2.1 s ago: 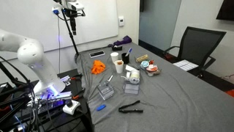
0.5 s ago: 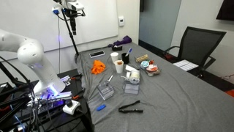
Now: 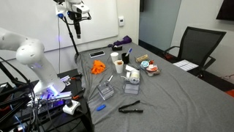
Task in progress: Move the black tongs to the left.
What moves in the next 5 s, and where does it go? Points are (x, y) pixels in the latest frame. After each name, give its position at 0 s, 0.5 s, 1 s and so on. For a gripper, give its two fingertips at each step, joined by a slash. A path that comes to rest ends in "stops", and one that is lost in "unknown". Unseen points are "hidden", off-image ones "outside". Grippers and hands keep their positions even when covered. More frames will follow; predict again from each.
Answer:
gripper: (79, 38)/(77, 32) (90, 44)/(88, 38) (99, 47)/(96, 41) (99, 47)/(97, 41) (104, 52)/(103, 43) (117, 64)/(117, 55) (123, 76)/(122, 67) (124, 76)/(123, 67) (126, 87)/(126, 77) (128, 97)/(128, 87) (131, 105)/(131, 94)

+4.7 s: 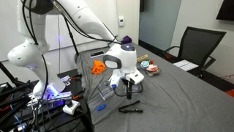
black tongs: (130, 108) (130, 108) (130, 108) (130, 108) (130, 107) (130, 104) (131, 99) (126, 91) (115, 81) (109, 77) (107, 74)
gripper: (129, 99)/(129, 89) (132, 106)/(131, 96) (131, 109)/(130, 98) (130, 108)/(129, 101) (130, 106)/(130, 104) (132, 105)/(132, 104) (135, 101)/(135, 100) (129, 89)/(129, 88) (117, 79)/(117, 79) (110, 75)/(110, 74) (110, 75)/(110, 74)

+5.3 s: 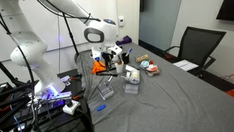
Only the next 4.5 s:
black tongs: (106, 73) (101, 69) (99, 66) (98, 64) (98, 66) (98, 71) (99, 73) (100, 74) stops
gripper: (108, 72)/(107, 71) (101, 68)/(101, 67) (99, 66)/(99, 65) (97, 62)/(97, 62) (99, 64)/(98, 63) (99, 70)/(98, 70) (101, 73)/(100, 72) (102, 74)/(100, 72) (99, 73)/(97, 69) (102, 71)/(98, 66)

